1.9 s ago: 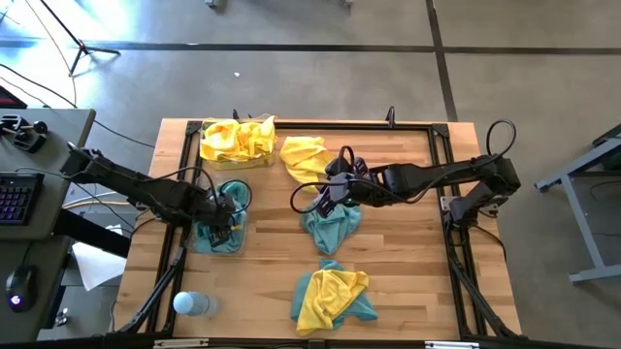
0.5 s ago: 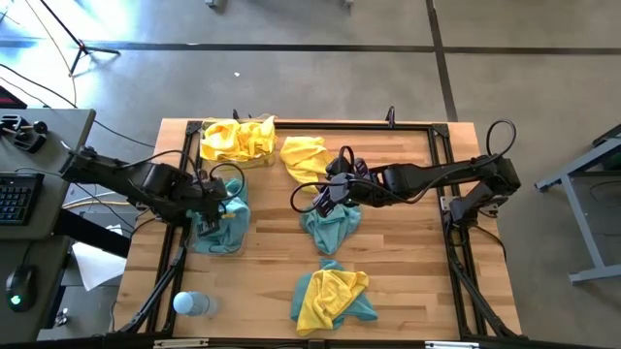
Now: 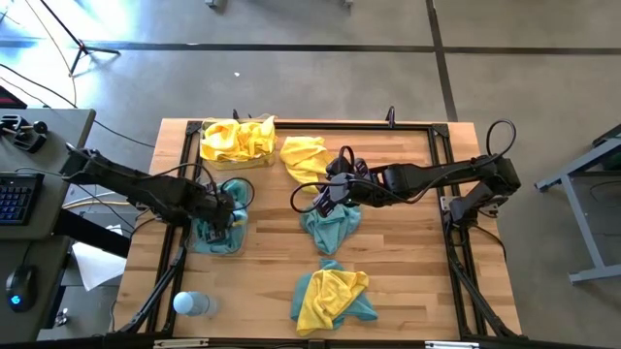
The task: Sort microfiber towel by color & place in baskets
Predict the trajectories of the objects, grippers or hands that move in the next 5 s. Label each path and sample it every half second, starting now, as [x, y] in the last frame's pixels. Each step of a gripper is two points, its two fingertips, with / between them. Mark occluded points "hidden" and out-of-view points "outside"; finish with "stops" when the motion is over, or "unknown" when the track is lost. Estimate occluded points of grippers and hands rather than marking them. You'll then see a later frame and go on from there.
yellow microfiber towel: [329, 299] [329, 299] [329, 299] [329, 299] [329, 299] [329, 299] [329, 299] [329, 299] [328, 299] [330, 297] [353, 235]
robot's left gripper: [224, 212]/[226, 224] [221, 208]/[226, 220] [230, 204]/[236, 214] [229, 216]/[238, 225] [228, 221]/[239, 228] [223, 208]/[233, 215] [255, 207]/[263, 216] [289, 225]/[293, 239] [296, 231]/[300, 245] [295, 230]/[301, 243] [301, 206]/[309, 218]
robot's right gripper: [318, 186]/[327, 179] [323, 188]/[332, 180] [335, 194]/[343, 184] [344, 206]/[350, 196] [344, 214]/[350, 202] [346, 215]/[353, 205] [365, 254]/[369, 243] [351, 281]/[348, 268] [342, 296]/[338, 285] [352, 283]/[351, 282] [373, 218]/[373, 218]

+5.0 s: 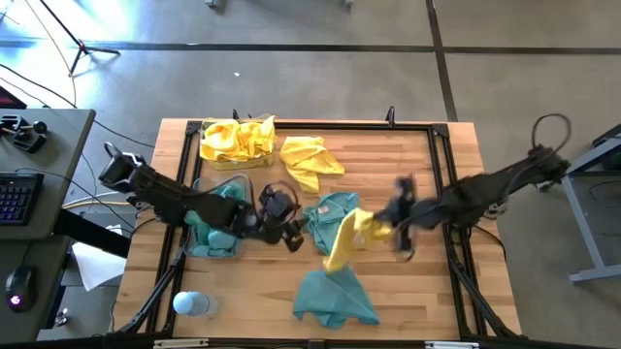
yellow microfiber towel: [353, 235] [363, 202] [352, 184] [343, 166] [351, 155] [356, 152] [336, 143] [275, 116] [265, 123] [256, 131] [248, 137]
robot's left gripper: [301, 206]/[309, 218] [317, 147]/[326, 159] [316, 118]/[326, 135] [316, 114]/[326, 130] [351, 137]/[358, 154] [351, 140]/[358, 158] [336, 130]/[336, 131] [264, 92]/[264, 92] [251, 120]/[251, 120] [257, 146]/[257, 146] [257, 145]/[261, 146]
robot's right gripper: [373, 218]/[373, 218] [383, 180]/[383, 180] [364, 158]/[364, 158] [349, 145]/[349, 145] [357, 140]/[357, 140] [353, 135]/[353, 135] [363, 139]/[364, 137] [364, 143]/[367, 135] [363, 155]/[367, 147] stops

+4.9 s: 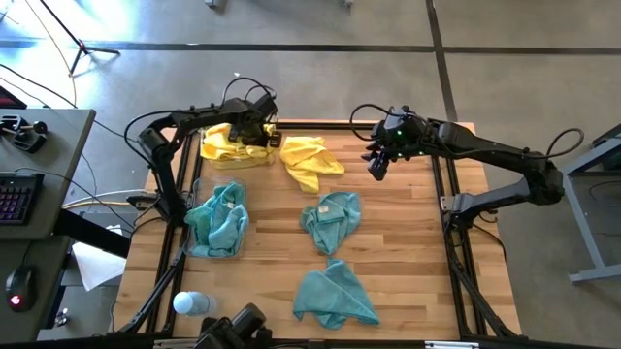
teal microfiber towel: [331, 220] [331, 220] [331, 220] [331, 220] [331, 220] [331, 220] [331, 220] [331, 220] [325, 224] [326, 219] [312, 202]
robot's left gripper: [258, 148]/[261, 148] [256, 137]/[262, 138] [248, 126]/[256, 125] [249, 154]/[256, 154] [250, 151]/[257, 150] [239, 136]/[246, 135] [260, 163]/[267, 166] [260, 196]/[264, 203] [253, 209]/[256, 217] [265, 208]/[266, 217] [304, 189]/[305, 199]
robot's right gripper: [363, 157]/[367, 150] [363, 157]/[367, 150] [363, 157]/[367, 150] [362, 157]/[367, 150] [362, 157]/[367, 150] [360, 158]/[364, 151] [351, 182]/[352, 173] [336, 213]/[335, 205] [321, 228]/[326, 213] [324, 220]/[325, 218] [318, 197]/[318, 197]

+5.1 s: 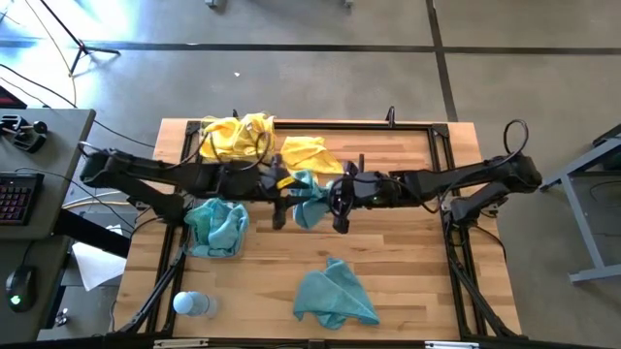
teal microfiber towel: [310, 199] [319, 198] [324, 198] [277, 190] [230, 182] [231, 191] [231, 200] [232, 208] stops
robot's left gripper: [309, 188]/[310, 198] [320, 190]/[322, 200] [322, 196]/[323, 197] [280, 184]/[280, 185] [221, 189]/[221, 189] [198, 207]/[198, 207] [209, 203]/[210, 203] [215, 199]/[216, 199] [215, 202]/[216, 203] [211, 199]/[219, 204] [217, 194]/[225, 197]
robot's right gripper: [318, 197]/[318, 196] [328, 190]/[328, 190] [328, 194]/[328, 191] [336, 197]/[340, 184] [339, 198]/[343, 186] [339, 199]/[343, 186] [339, 195]/[344, 183] [339, 195]/[344, 183] [339, 193]/[344, 182] [340, 194]/[345, 183] [336, 200]/[342, 189]

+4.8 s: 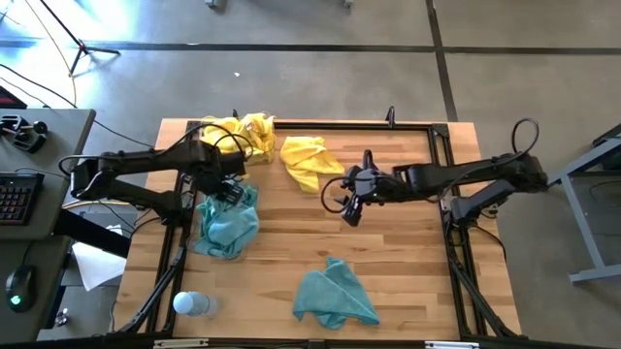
robot's left gripper: [213, 194]/[222, 198] [212, 187]/[220, 191] [216, 192]/[224, 196] [221, 199]/[229, 203] [217, 202]/[225, 204] [212, 191]/[221, 194] [239, 196]/[246, 202] [262, 194]/[265, 203] [271, 196]/[271, 207] [268, 194]/[268, 204] [271, 186]/[272, 196]
robot's right gripper: [336, 199]/[342, 188] [336, 200]/[342, 189] [336, 200]/[342, 189] [336, 200]/[342, 189] [336, 199]/[342, 188] [336, 199]/[342, 188] [338, 201]/[345, 191] [335, 201]/[342, 190] [328, 184]/[338, 173] [312, 176]/[325, 162] [305, 173]/[317, 160]

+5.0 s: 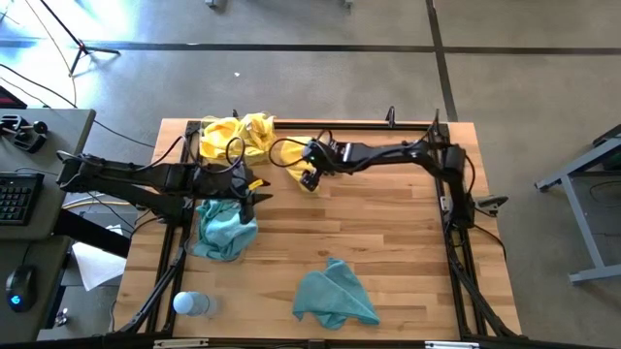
yellow microfiber towel: [309, 161] [309, 165] [315, 167] [333, 167] [332, 168] [324, 166] [323, 165] [323, 163] [321, 159] [322, 159] [288, 136]
robot's left gripper: [271, 186]/[272, 196] [271, 182]/[274, 190] [270, 176]/[274, 184] [268, 170]/[273, 179] [294, 155]/[299, 165] [330, 159]/[332, 170] [329, 162]/[331, 172] [326, 158]/[328, 169] [318, 159]/[321, 170] [322, 158]/[325, 166] [311, 155]/[311, 156]
robot's right gripper: [305, 173]/[317, 160] [310, 184]/[319, 171] [322, 176]/[322, 174] [346, 164]/[346, 164] [343, 165]/[343, 164] [328, 163]/[328, 163] [328, 161]/[328, 161] [328, 156]/[328, 156] [323, 154]/[323, 154] [322, 157]/[322, 157] [328, 168]/[330, 163]

